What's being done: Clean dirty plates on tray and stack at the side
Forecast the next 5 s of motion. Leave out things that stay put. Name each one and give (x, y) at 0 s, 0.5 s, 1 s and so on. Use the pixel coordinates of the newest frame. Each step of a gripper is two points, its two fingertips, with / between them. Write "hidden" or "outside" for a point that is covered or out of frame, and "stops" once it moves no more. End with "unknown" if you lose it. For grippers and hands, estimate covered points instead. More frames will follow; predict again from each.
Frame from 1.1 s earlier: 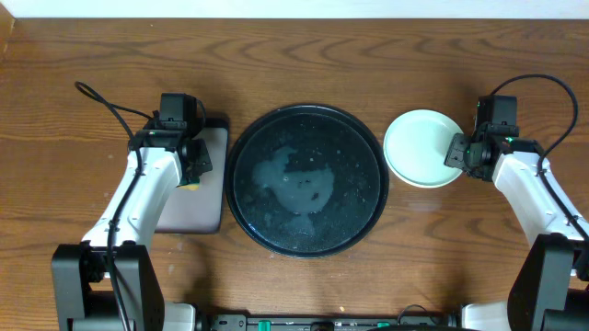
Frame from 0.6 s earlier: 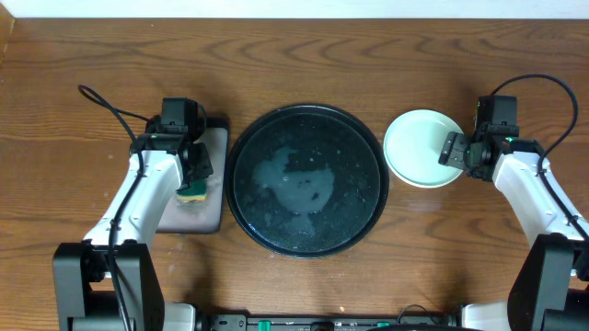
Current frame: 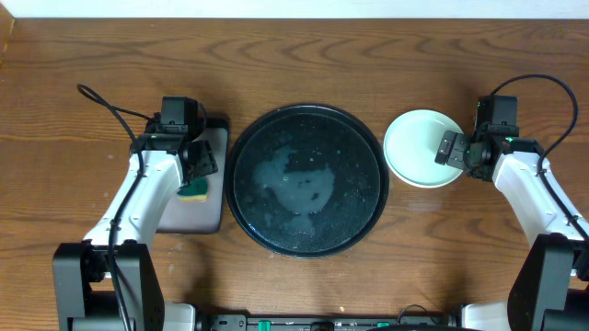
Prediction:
robot's left gripper: (169, 172)/(202, 163) (169, 172)/(202, 162) (169, 172)/(202, 162) (169, 172)/(202, 162) (169, 172)/(202, 162) (169, 172)/(202, 162) (169, 172)/(202, 162) (169, 172)/(202, 162) (169, 172)/(202, 162) (169, 172)/(202, 162) (149, 149)/(187, 136)
robot's right gripper: (446, 150)/(490, 164) (446, 150)/(490, 164) (446, 150)/(490, 164) (467, 125)/(516, 142) (511, 128)/(574, 148) (529, 189)/outside (484, 170)/(539, 178) (442, 184)/(492, 189) (434, 187)/(486, 186) stops

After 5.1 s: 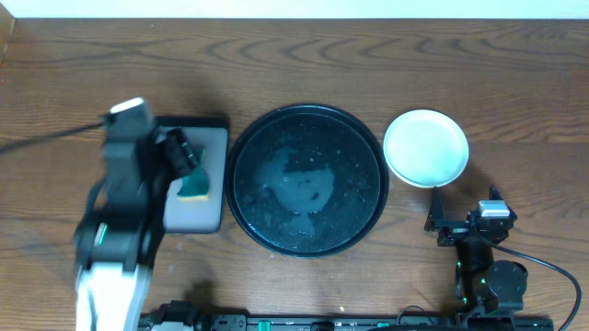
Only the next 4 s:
robot's left gripper: (135, 147)/(175, 132) (74, 227)/(124, 214) (81, 223)/(128, 213) (119, 179)/(158, 175) (146, 183)/(182, 175) (154, 195)/(188, 184) stops

